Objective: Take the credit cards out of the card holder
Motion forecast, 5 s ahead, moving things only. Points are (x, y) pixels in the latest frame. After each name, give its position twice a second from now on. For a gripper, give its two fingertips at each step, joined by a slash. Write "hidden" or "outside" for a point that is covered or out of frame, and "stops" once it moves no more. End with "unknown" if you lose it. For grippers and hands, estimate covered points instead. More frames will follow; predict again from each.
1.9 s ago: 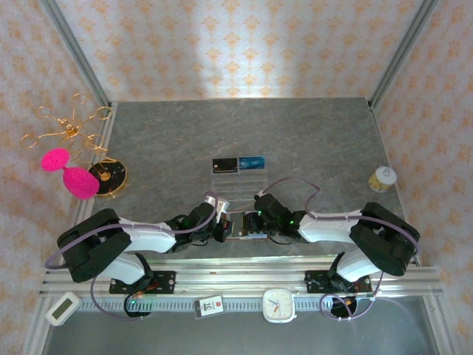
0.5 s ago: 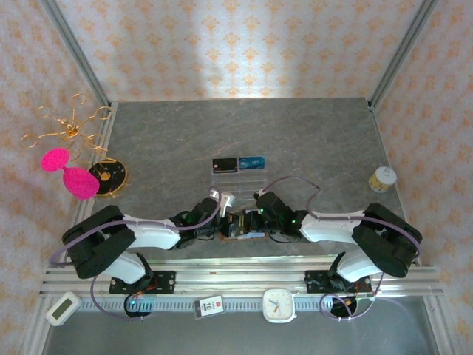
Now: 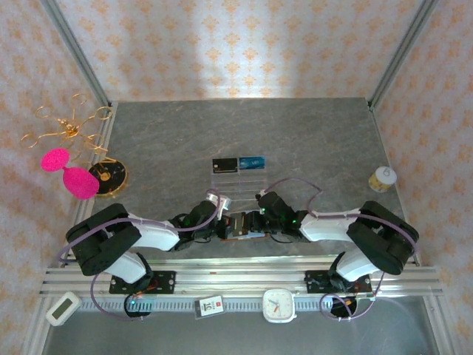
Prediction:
black credit card: (239, 224) (244, 223) (247, 214) (241, 200) (235, 197) (234, 184) (239, 163) (232, 160) (226, 158) (225, 160) (225, 162)
robot's left gripper: (236, 221)/(236, 221) (234, 222)/(234, 222) (232, 208)/(233, 208) (225, 200)/(229, 202) (227, 200)/(230, 202) (228, 200)/(228, 200) (235, 165)/(235, 165) (224, 150)/(224, 150) (221, 154)/(221, 154) (220, 157)/(220, 157) (221, 160)/(221, 160)
robot's right gripper: (244, 222)/(248, 222) (251, 222)/(251, 222) (256, 212)/(256, 212) (248, 198)/(248, 198) (243, 195)/(243, 195) (240, 195)/(240, 195) (268, 183)/(270, 183) (271, 188)/(272, 188) (275, 185)/(275, 185) stops

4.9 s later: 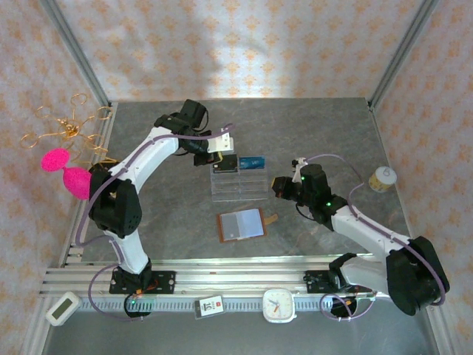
robot's left gripper: (220, 158)/(220, 158) (220, 161)/(220, 161) (222, 154)/(223, 160) (221, 129)/(226, 135) (199, 180)/(205, 181) (201, 200)/(205, 200) (219, 222)/(219, 222) (246, 217)/(247, 217) (237, 215)/(237, 215) (218, 225)/(218, 225) (219, 226)/(219, 226)
robot's right gripper: (273, 182)/(273, 182) (274, 182)/(274, 182) (272, 182)/(274, 183) (246, 207)/(253, 206) (223, 228)/(231, 223) (228, 224)/(228, 224) (231, 222)/(231, 222) (242, 217)/(249, 216) (247, 217)/(251, 216) (236, 225)/(238, 225) (235, 227)/(236, 227)

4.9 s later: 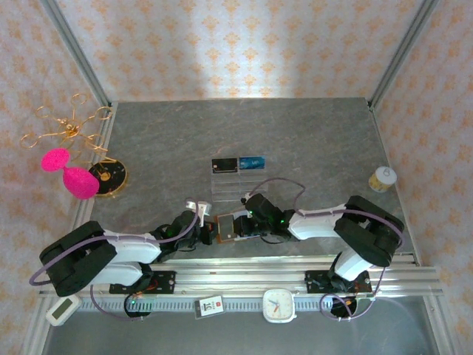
black credit card: (228, 227) (232, 226) (233, 226) (233, 226) (233, 225) (233, 225) (235, 223) (241, 224) (242, 225) (241, 225) (247, 228)
robot's left gripper: (219, 226)/(219, 226) (220, 225)/(220, 225) (230, 221)/(230, 221) (228, 224)/(228, 224) (229, 222)/(229, 222) (226, 225)/(227, 225) (228, 225)/(228, 225) (227, 227)/(227, 227) (234, 227)/(234, 227) stops
robot's right gripper: (234, 227)/(236, 227) (240, 225)/(240, 225) (242, 225)/(242, 225) (241, 225)/(243, 225) (239, 224)/(242, 224) (239, 222)/(244, 222) (242, 221)/(242, 221) (249, 222)/(249, 222) (250, 222)/(250, 222) (248, 224)/(248, 224) (254, 226)/(254, 226)

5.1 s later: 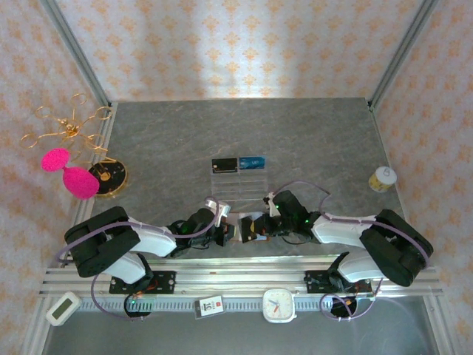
black credit card: (248, 229) (251, 240) (248, 220) (240, 194) (237, 179) (239, 173) (240, 167) (236, 165) (229, 164) stops
robot's left gripper: (235, 228)/(235, 228) (235, 227)/(235, 227) (234, 216)/(235, 216) (211, 187)/(218, 191) (219, 190)/(221, 192) (219, 189)/(219, 189) (231, 170)/(231, 170) (221, 165)/(221, 165) (216, 163)/(216, 163) stops
robot's right gripper: (253, 228)/(253, 228) (256, 237)/(256, 237) (255, 224)/(255, 224) (247, 190)/(247, 190) (234, 186)/(234, 186) (230, 184)/(230, 184) (263, 185)/(266, 185) (267, 188)/(269, 188) (271, 180)/(273, 181) (267, 178)/(270, 178) (267, 177)/(269, 178)

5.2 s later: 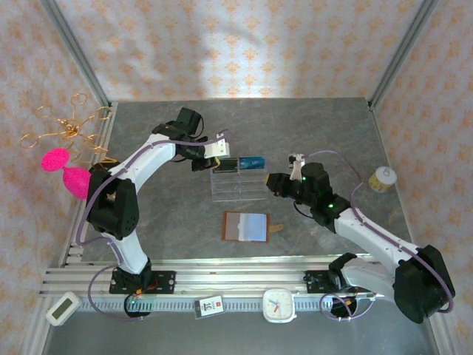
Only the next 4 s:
robot's left gripper: (218, 163)/(218, 163) (218, 155)/(219, 159) (210, 125)/(225, 148) (148, 153)/(176, 150) (134, 170)/(160, 165) (127, 168)/(153, 160) stops
robot's right gripper: (267, 177)/(269, 178) (267, 177)/(269, 178) (262, 179)/(274, 181) (281, 176)/(300, 184) (295, 169)/(315, 181) (318, 156)/(343, 169) (332, 165)/(356, 176) (325, 161)/(349, 169) (325, 161)/(349, 169)

